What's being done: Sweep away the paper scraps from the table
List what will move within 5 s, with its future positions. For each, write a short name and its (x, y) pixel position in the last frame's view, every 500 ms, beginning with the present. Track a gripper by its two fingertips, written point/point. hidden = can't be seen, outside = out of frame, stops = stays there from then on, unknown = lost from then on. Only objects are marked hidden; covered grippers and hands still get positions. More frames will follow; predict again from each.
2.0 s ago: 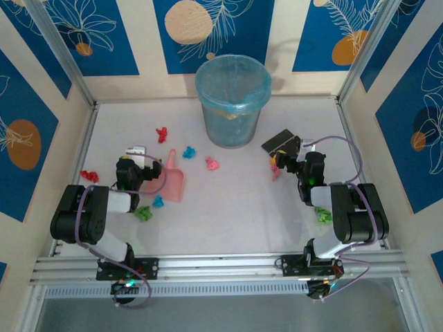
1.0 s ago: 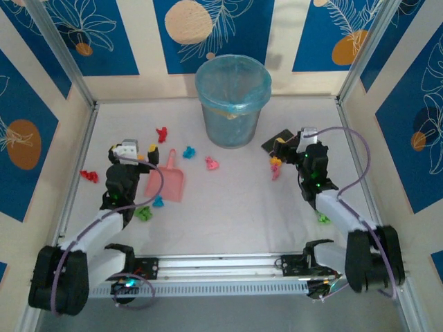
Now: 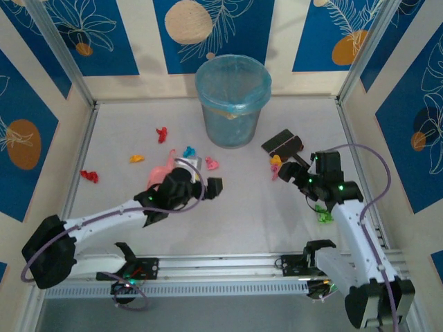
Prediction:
robot's left gripper: (197, 175)/(219, 178) (197, 190)/(220, 196) (194, 186)/(218, 191) (193, 185)/(216, 191) (193, 183)/(216, 190) stops
robot's right gripper: (283, 172)/(302, 185) (286, 150)/(303, 160) (304, 156)/(318, 164) (295, 157)/(310, 160) (291, 157)/(304, 157) (290, 161)/(302, 161) (291, 165)/(304, 165) (288, 168)/(297, 168) (284, 171)/(296, 171) (286, 170)/(291, 171) (289, 168)/(294, 169)

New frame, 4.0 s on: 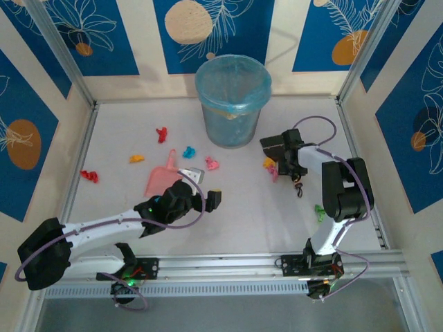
black hand brush: (282, 155) (284, 150) (285, 146) (275, 167) (247, 188) (225, 190) (213, 189) (206, 189) (198, 188) (184, 190) (176, 193)
robot's left gripper: (196, 183)/(219, 191) (196, 182)/(218, 190) (195, 182)/(217, 191) (203, 184)/(221, 194) (212, 193)/(226, 198) (204, 196)/(218, 196) (194, 191)/(205, 188) (199, 186)/(202, 184) (190, 187)/(192, 185) (177, 191)/(178, 188) (165, 196)/(166, 192)
robot's right gripper: (284, 171)/(296, 171) (286, 170)/(291, 171) (289, 169)/(294, 169) (275, 186)/(281, 187) (250, 211)/(256, 211) (231, 210)/(236, 209) (219, 208)/(224, 207) (212, 209)/(218, 208) (203, 210)/(213, 207) (199, 214)/(220, 206) (197, 213)/(216, 206)

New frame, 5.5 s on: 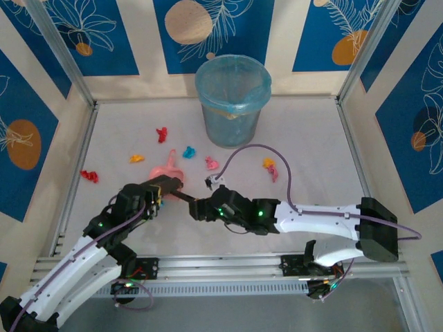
black hand brush: (170, 190) (167, 188) (168, 188) (181, 180) (242, 176) (246, 170) (248, 166) (249, 166) (252, 165) stops
pink dustpan: (165, 180) (165, 180) (165, 180) (165, 180) (165, 180) (165, 180) (165, 180) (165, 180) (165, 180) (170, 178) (175, 176)
robot's left gripper: (159, 194)/(158, 189) (157, 193)/(156, 188) (155, 194)/(154, 184) (138, 186)/(144, 171) (152, 185)/(176, 181) (170, 161)/(194, 159) (162, 151)/(184, 151) (167, 158)/(183, 158) (169, 159)/(181, 159) (170, 160)/(177, 159) (169, 155)/(174, 154)
robot's right gripper: (192, 205)/(206, 200) (185, 203)/(196, 200) (186, 201)/(192, 199) (210, 198)/(216, 196) (265, 198)/(272, 197) (269, 190)/(277, 189) (266, 191)/(273, 189) (267, 190)/(274, 188) (269, 189)/(277, 187) stops

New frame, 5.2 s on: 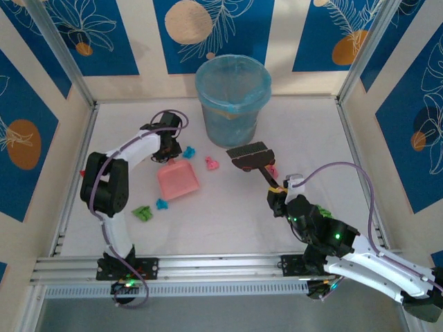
black hand brush: (255, 163) (256, 163) (258, 163) (258, 163) (259, 163) (260, 164) (259, 165) (257, 169) stops
pink dustpan: (177, 176) (198, 196) (214, 209) (219, 210) (219, 210) (219, 210) (220, 210) (222, 210) (225, 209) (230, 211) (231, 212)
robot's left gripper: (167, 157)/(172, 155) (181, 178)/(185, 175) (194, 195)/(198, 192) (195, 190)/(210, 177) (201, 160)/(215, 159) (209, 167)/(218, 168) (201, 179)/(211, 180) (197, 192)/(206, 192) (197, 207)/(209, 209) (205, 215)/(218, 224) (208, 221)/(218, 234)

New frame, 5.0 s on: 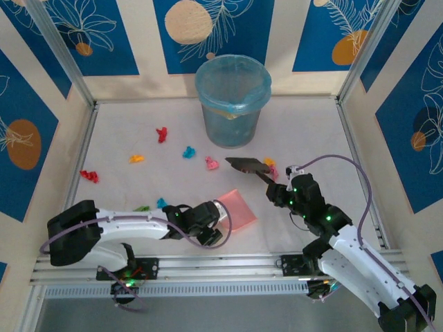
black hand brush: (254, 170) (254, 170) (254, 170) (254, 169) (255, 168) (256, 167) (278, 167) (292, 162) (290, 157) (274, 166) (265, 171)
pink dustpan: (231, 212) (231, 212) (231, 212) (231, 210) (231, 203) (231, 197) (243, 168) (243, 181) (247, 194) (251, 195) (251, 190)
pink paper scrap: (273, 174) (273, 174) (273, 174) (273, 174) (273, 174) (273, 174) (273, 174) (273, 174) (273, 174) (270, 176) (257, 184)
robot's left gripper: (208, 221)/(218, 234) (200, 219)/(211, 232) (203, 220)/(215, 231) (209, 220)/(216, 227) (210, 221)/(215, 225) (213, 211)/(217, 215) (225, 180)/(230, 184) (222, 193)/(227, 196) (231, 202)/(235, 206) (234, 202)/(238, 206) (234, 198)/(239, 201)
robot's right gripper: (270, 186)/(276, 187) (270, 186)/(276, 187) (269, 186)/(275, 187) (269, 186)/(275, 187) (269, 186)/(275, 187) (272, 185)/(278, 185) (289, 186)/(295, 188) (308, 175)/(313, 180) (298, 165)/(303, 171) (283, 169)/(288, 174) (278, 184)/(283, 189)

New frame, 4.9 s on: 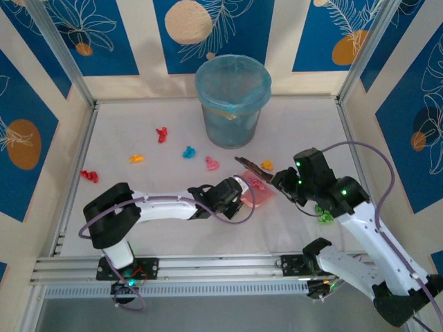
black hand brush: (262, 174) (276, 160) (273, 151) (258, 165) (261, 167) (269, 163) (271, 165) (272, 167) (273, 176) (262, 178) (292, 161)
pink paper scrap: (257, 184) (257, 183) (257, 183) (257, 181) (257, 180) (257, 180) (257, 185) (257, 191) (257, 194) (252, 195) (249, 194)
yellow paper scrap: (267, 165) (267, 165) (267, 165) (264, 174) (263, 176) (263, 176) (264, 179) (266, 184) (267, 186) (260, 190) (258, 187)
robot's right gripper: (275, 181)/(281, 186) (288, 171)/(294, 176) (282, 156)/(288, 160) (272, 168)/(278, 171) (281, 177)/(287, 180) (282, 170)/(288, 174) (271, 181)/(277, 184) (279, 184)/(286, 188) (286, 185)/(292, 190) (279, 189)/(285, 193) (301, 180)/(307, 184)

